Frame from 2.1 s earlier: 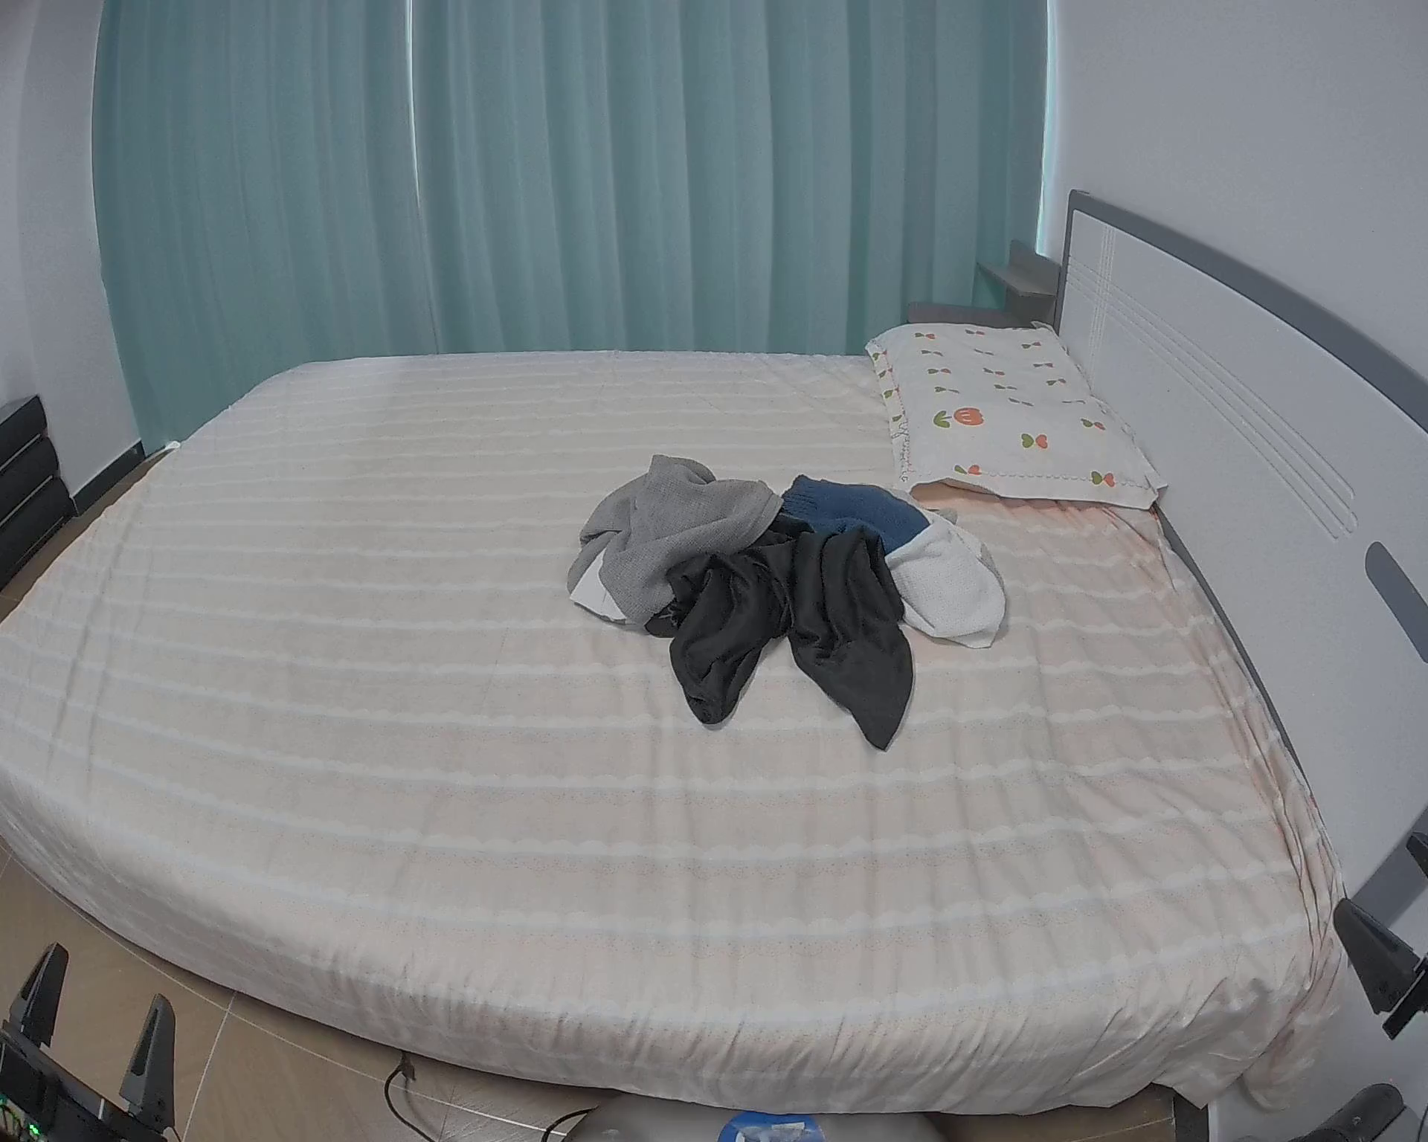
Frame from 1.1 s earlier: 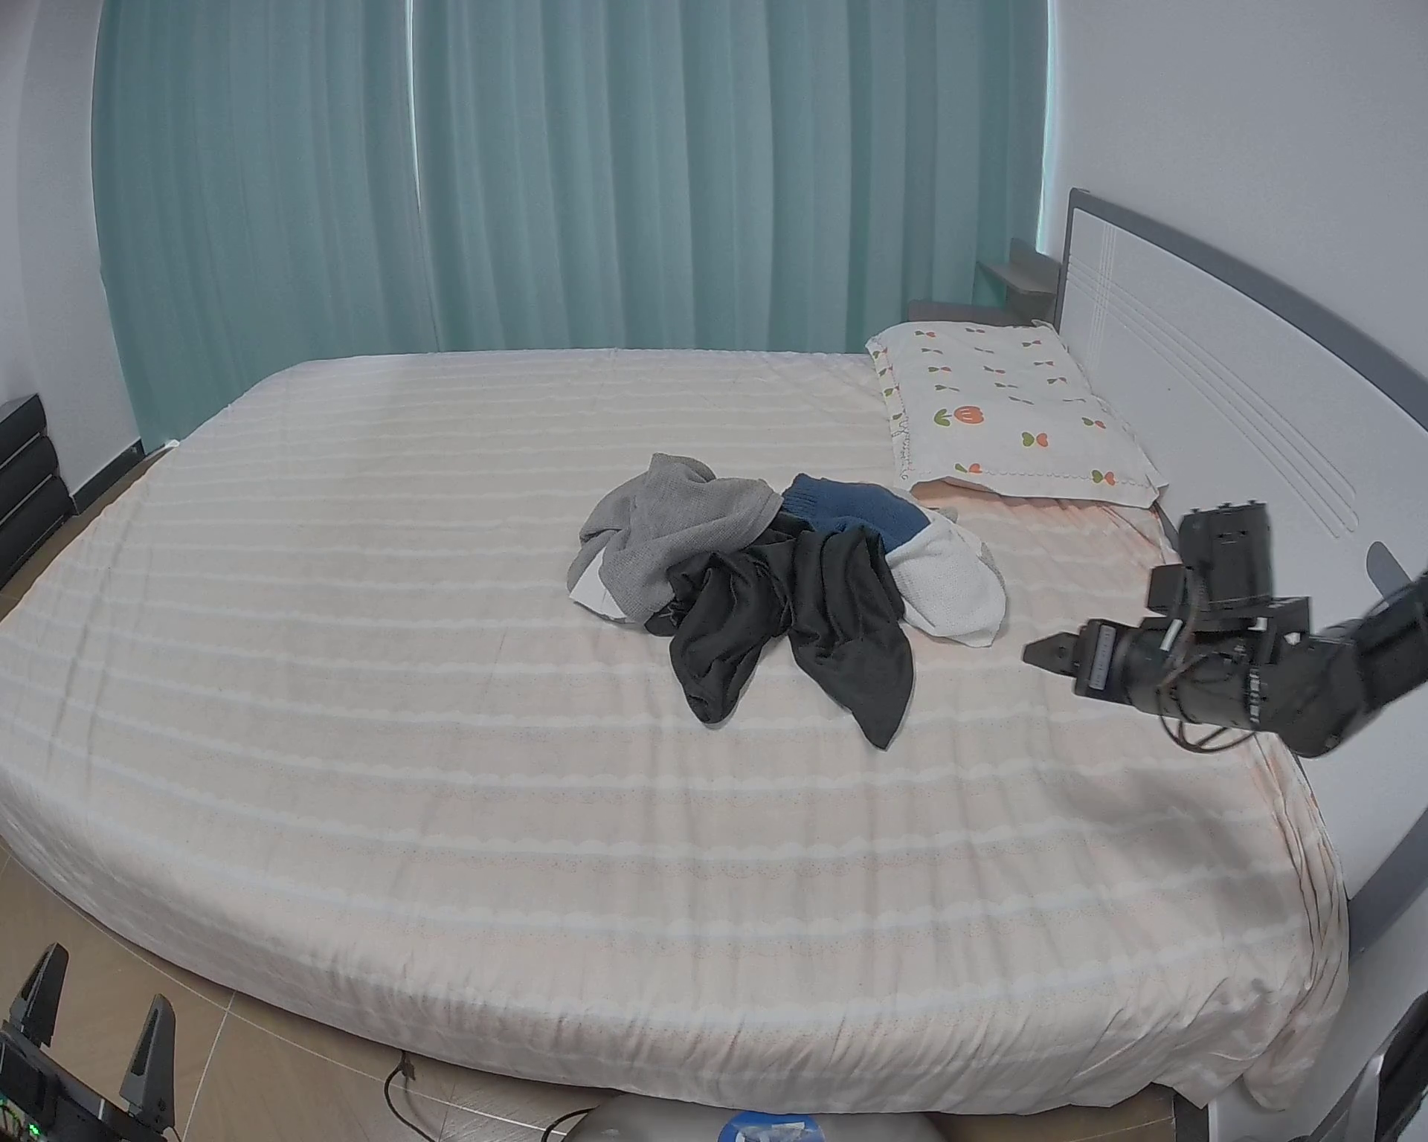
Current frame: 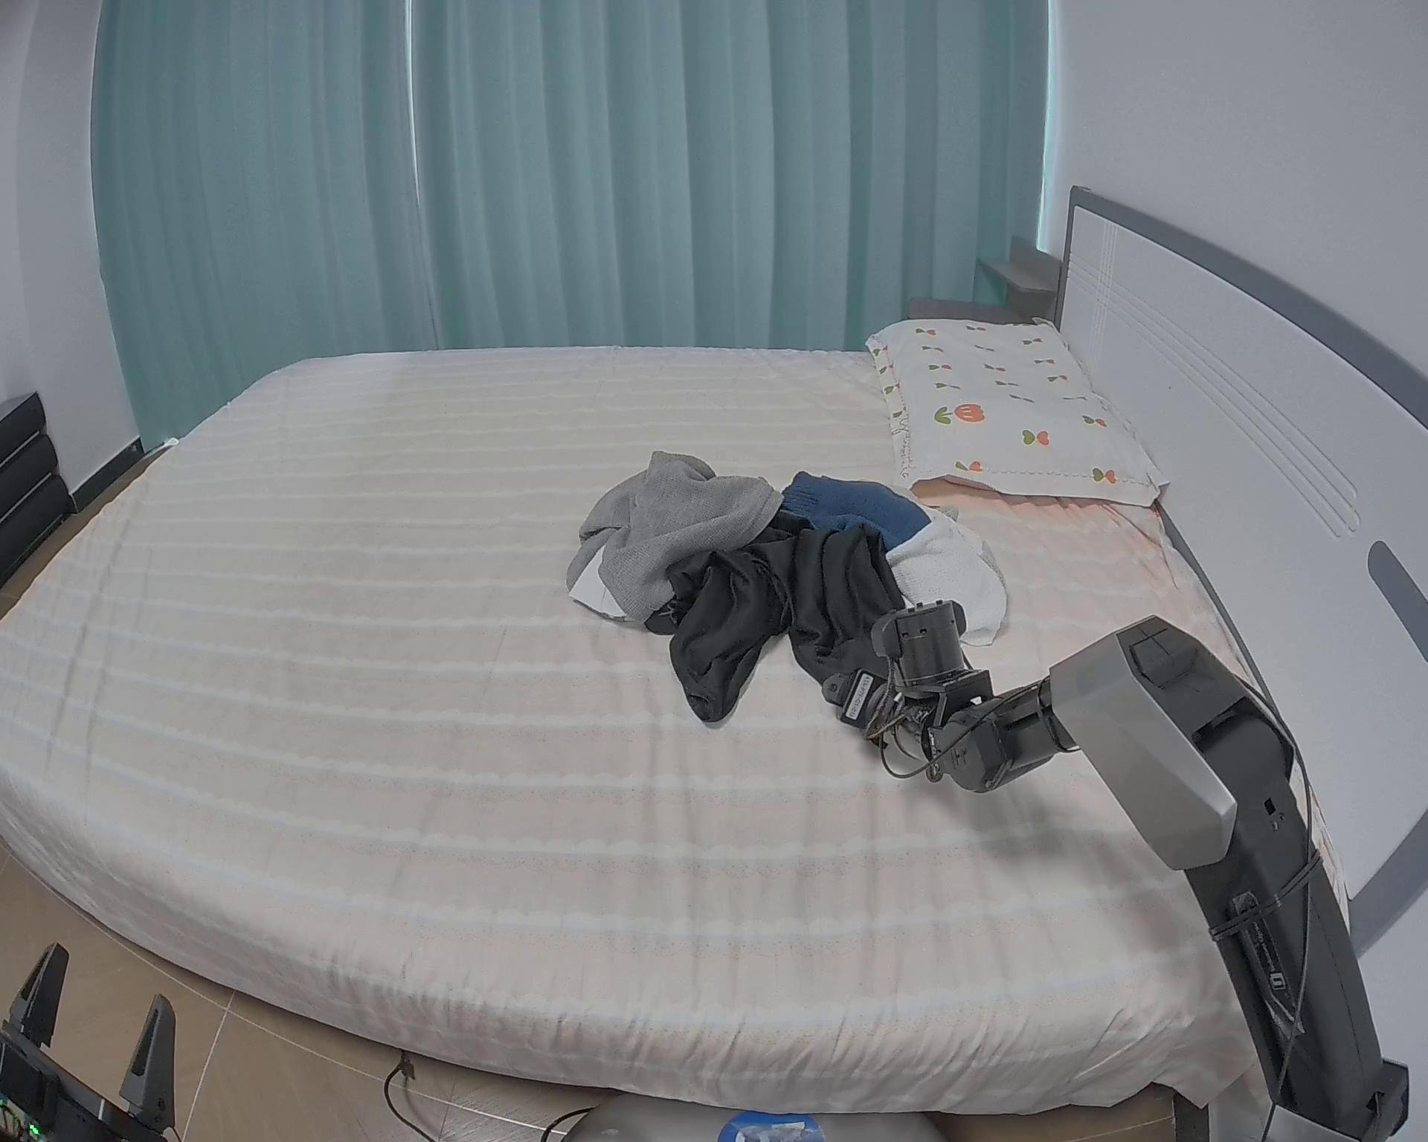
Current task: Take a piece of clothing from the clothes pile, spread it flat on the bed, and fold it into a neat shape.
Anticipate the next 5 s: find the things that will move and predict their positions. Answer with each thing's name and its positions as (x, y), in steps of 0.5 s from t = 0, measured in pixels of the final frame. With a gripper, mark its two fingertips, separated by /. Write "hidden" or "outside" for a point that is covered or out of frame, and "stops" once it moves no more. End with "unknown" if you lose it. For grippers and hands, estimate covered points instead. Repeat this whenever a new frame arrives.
black T-shirt: (794, 618) (794, 618) (801, 629) (829, 659) (900, 703) (910, 722) (910, 729) (912, 728) (918, 717) (910, 700) (887, 683)
robot's left gripper: (66, 950)/(164, 1001) (66, 950)/(164, 1000) (66, 950)/(164, 1000) (66, 950)/(164, 1000) (68, 949)/(170, 1006) (20, 861)/(103, 914) (161, 747)/(264, 788) (410, 732)/(526, 761) (620, 747)/(732, 776) (649, 753)/(760, 774) (662, 752)/(773, 769)
robot's right gripper: (834, 677)/(913, 710) (865, 688)/(880, 695) (890, 721)/(895, 724) (946, 708)/(951, 711) (1059, 595)/(1062, 599) (1076, 633)/(1078, 637) (1068, 649)/(1071, 652) (1071, 648)/(1073, 652) (1087, 634)/(1089, 638) (1027, 548)/(1029, 552) (944, 490)/(947, 495)

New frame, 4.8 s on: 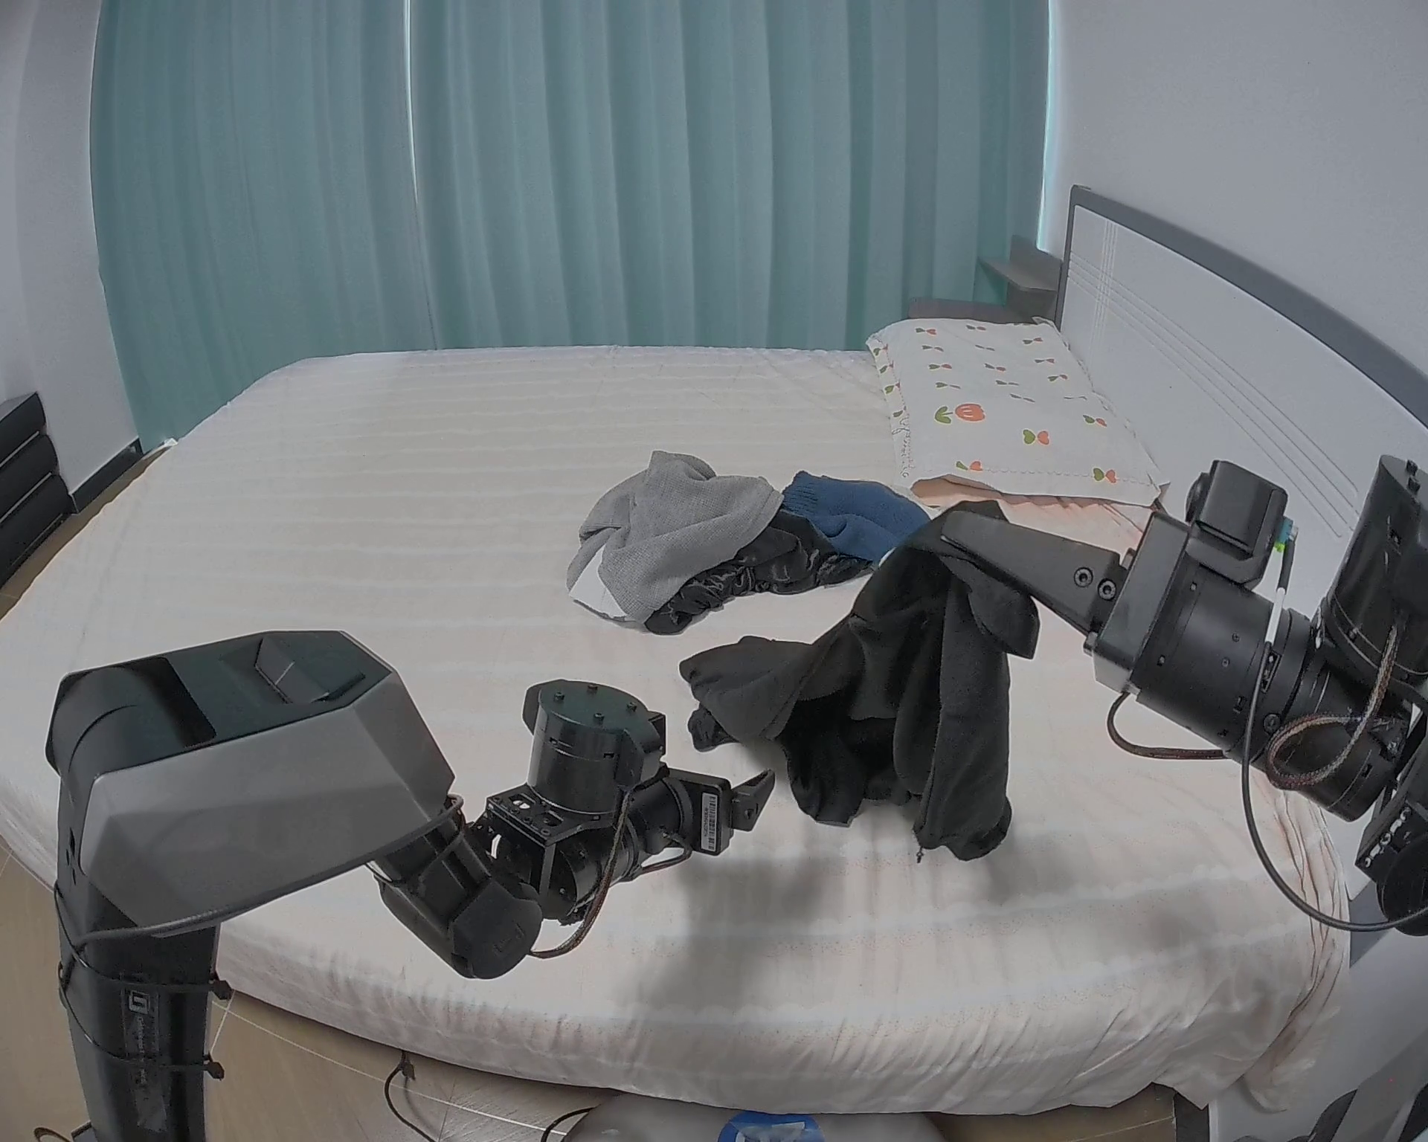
black T-shirt: (890, 691) (881, 669) (924, 647) (882, 666) (841, 685) (805, 705) (794, 727) (783, 749) (788, 753) (817, 729) (809, 719)
robot's left gripper: (653, 757)/(763, 777) (671, 730)/(780, 739) (660, 722)/(761, 720) (681, 743)/(689, 741) (606, 564)/(614, 560) (563, 628)/(570, 621) (577, 689)/(582, 682) (571, 704)/(576, 696) (532, 692)/(535, 684) (510, 670)/(513, 662) (494, 651)/(497, 643)
robot's right gripper: (964, 505)/(967, 510) (965, 452)/(967, 458) (1055, 391)/(1056, 398) (1058, 442)/(1060, 447) (1038, 297)/(1041, 303) (997, 540)/(1001, 543) (973, 624)/(978, 627) (962, 635)/(967, 638) (965, 631)/(970, 634) (992, 595)/(996, 598) (995, 571)/(999, 575)

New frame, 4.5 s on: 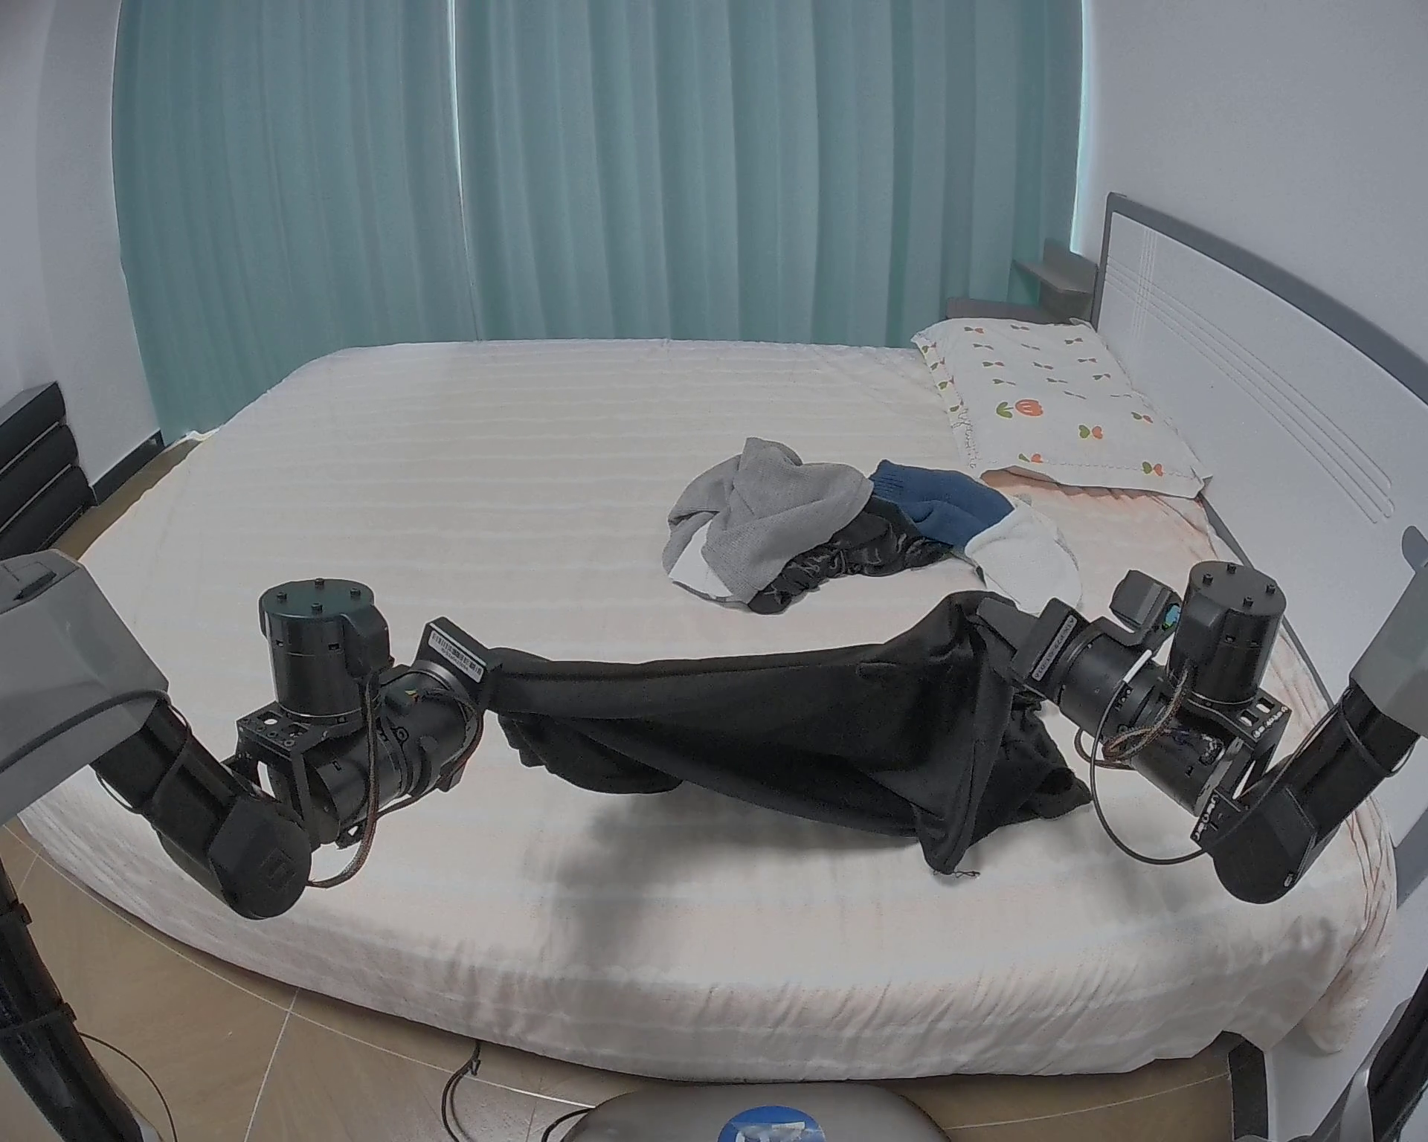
black T-shirt: (817, 729) (809, 719) (801, 709) (795, 701) (798, 701) (801, 702) (800, 669) (792, 607) (789, 629) (786, 651) (779, 731)
robot's left gripper: (510, 670)/(513, 662) (494, 651)/(497, 643) (492, 646)/(495, 638) (485, 631)/(489, 623) (479, 621)/(482, 614) (482, 623)/(486, 615) (476, 601)/(480, 592) (458, 532)/(463, 523) (478, 447)/(483, 438) (527, 498)/(532, 490) (570, 590)/(575, 584)
robot's right gripper: (992, 595)/(996, 598) (995, 571)/(999, 575) (995, 541)/(999, 545) (1005, 516)/(1008, 520) (1006, 516)/(1010, 520) (1011, 529)/(1015, 532) (1047, 466)/(1050, 471) (1141, 241)/(1144, 247) (1132, 177)/(1137, 183) (1030, 309)/(1034, 314) (973, 459)/(977, 462)

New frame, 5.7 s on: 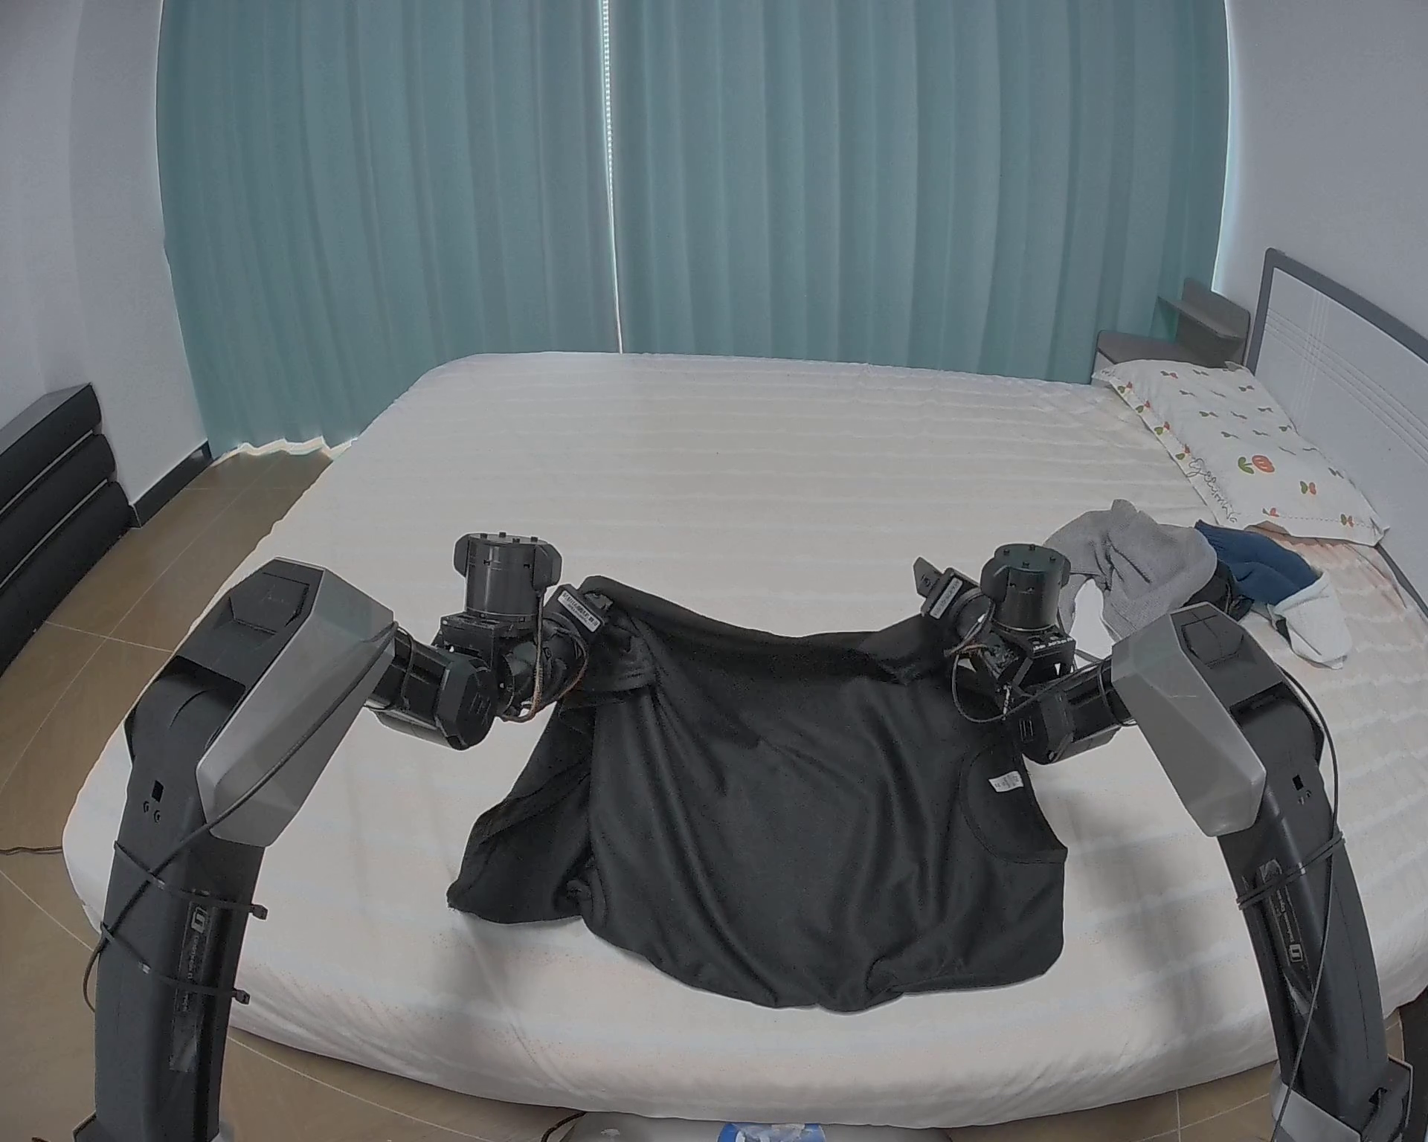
robot's left gripper: (560, 668)/(611, 602) (517, 750)/(582, 685) (474, 791)/(544, 728) (449, 821)/(519, 755) (443, 861)/(507, 789) (422, 874)/(489, 807) (452, 862)/(528, 805) (489, 852)/(504, 838) (477, 820)/(480, 815) (461, 783)/(464, 777) (458, 781)/(461, 775)
robot's right gripper: (930, 555)/(992, 592) (959, 621)/(1027, 658) (983, 705)/(1049, 747) (994, 785)/(1058, 825) (1002, 831)/(1065, 873) (1009, 875)/(1074, 913) (1009, 868)/(1073, 907) (1001, 854)/(1065, 894) (1006, 815)/(1060, 855) (1046, 724)/(1049, 727) (1032, 753)/(1035, 755)

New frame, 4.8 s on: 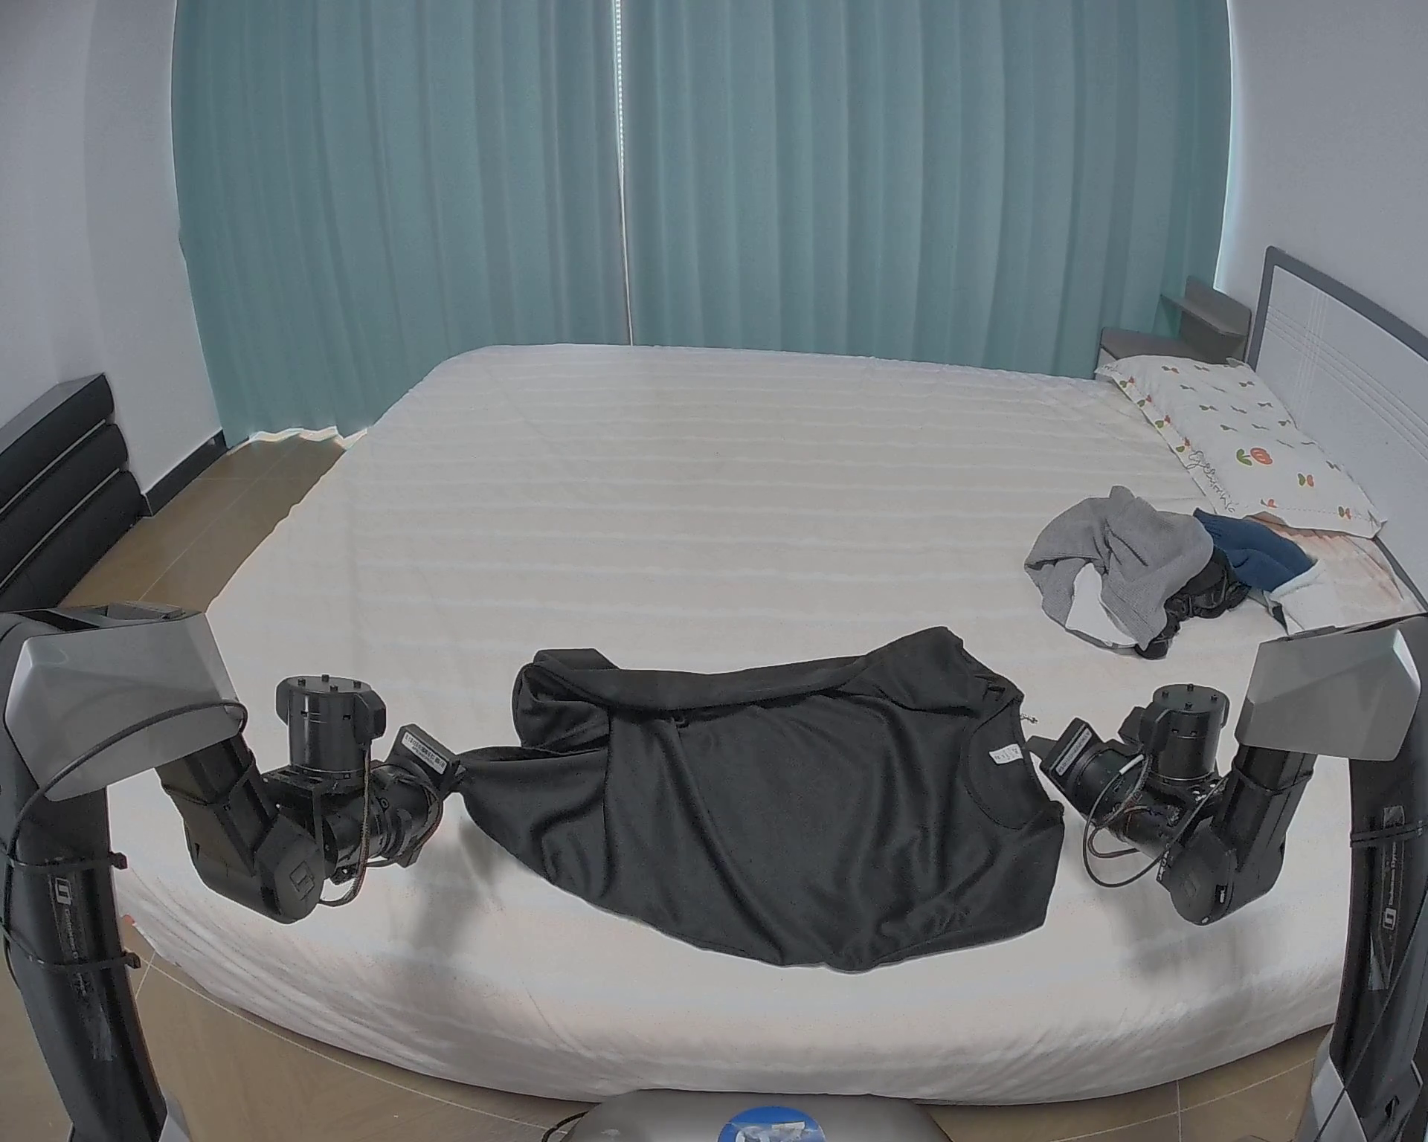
black T-shirt: (779, 794) (779, 794) (779, 794) (770, 783) (765, 774) (765, 774) (765, 774) (765, 774) (774, 771) (785, 768) (797, 765)
robot's left gripper: (458, 779)/(461, 773) (460, 789)/(463, 784) (461, 795)/(464, 790) (459, 792)/(462, 786) (458, 787)/(461, 781) (458, 789)/(462, 784) (459, 793)/(462, 787) (459, 793)/(462, 787) (458, 792)/(461, 787) (427, 765)/(431, 760) (390, 797)/(394, 792)
robot's right gripper: (1036, 732)/(1039, 735) (1028, 767)/(1074, 803) (1013, 798)/(1064, 833) (1030, 701)/(1031, 705) (1017, 674)/(1033, 701) (1027, 707)/(1059, 757) (987, 796)/(1032, 829) (958, 826)/(1013, 856) (995, 840)/(998, 841) (1040, 784)/(1043, 786) (1134, 774)/(1137, 777)

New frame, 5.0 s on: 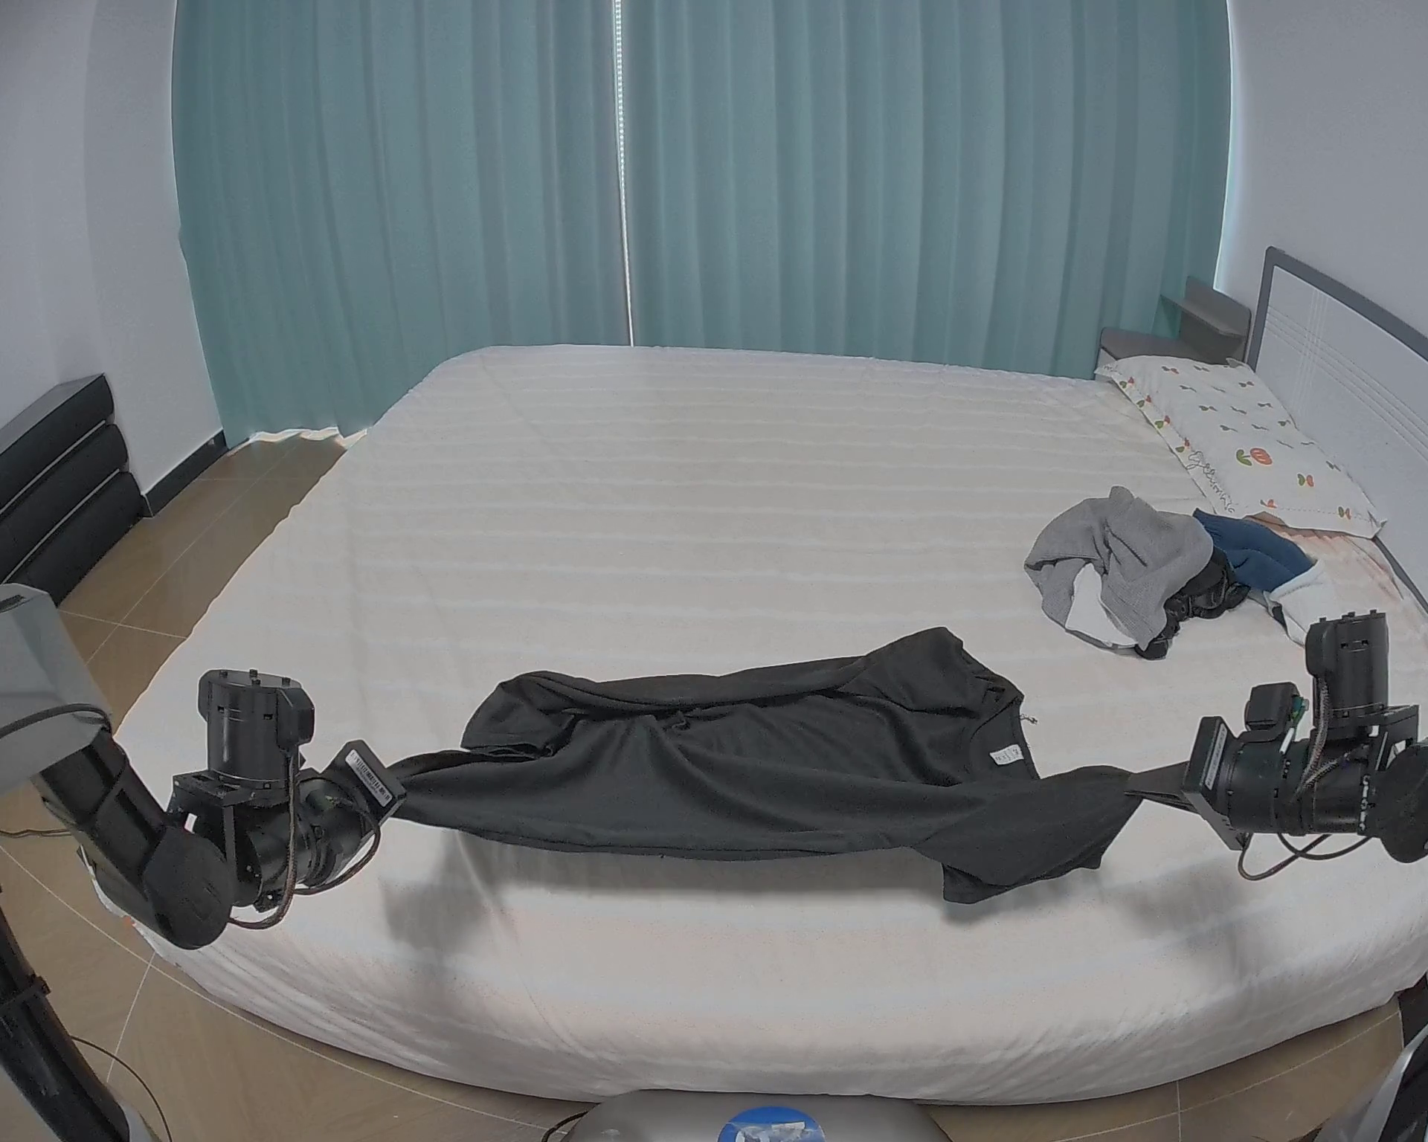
black T-shirt: (797, 765) (798, 829) (788, 874) (781, 888) (781, 888) (781, 888) (781, 886) (773, 877) (759, 862) stops
robot's left gripper: (390, 797)/(394, 792) (371, 887)/(377, 883) (379, 970)/(402, 958) (377, 939)/(464, 889) (451, 772)/(529, 706) (432, 830)/(511, 777) (447, 833)/(525, 784) (481, 724)/(486, 719) (475, 617)/(478, 613) (452, 666)/(494, 602) (428, 702)/(465, 633)
robot's right gripper: (1134, 774)/(1137, 777) (1180, 877)/(1183, 879) (1173, 936)/(1189, 939) (1134, 886)/(1201, 906) (1099, 801)/(1158, 842) (1083, 820)/(1133, 868) (1074, 838)/(1124, 884) (1070, 842)/(1120, 888) (1048, 843)/(1100, 888) (1035, 824)/(1085, 871) (1029, 728)/(1079, 789)

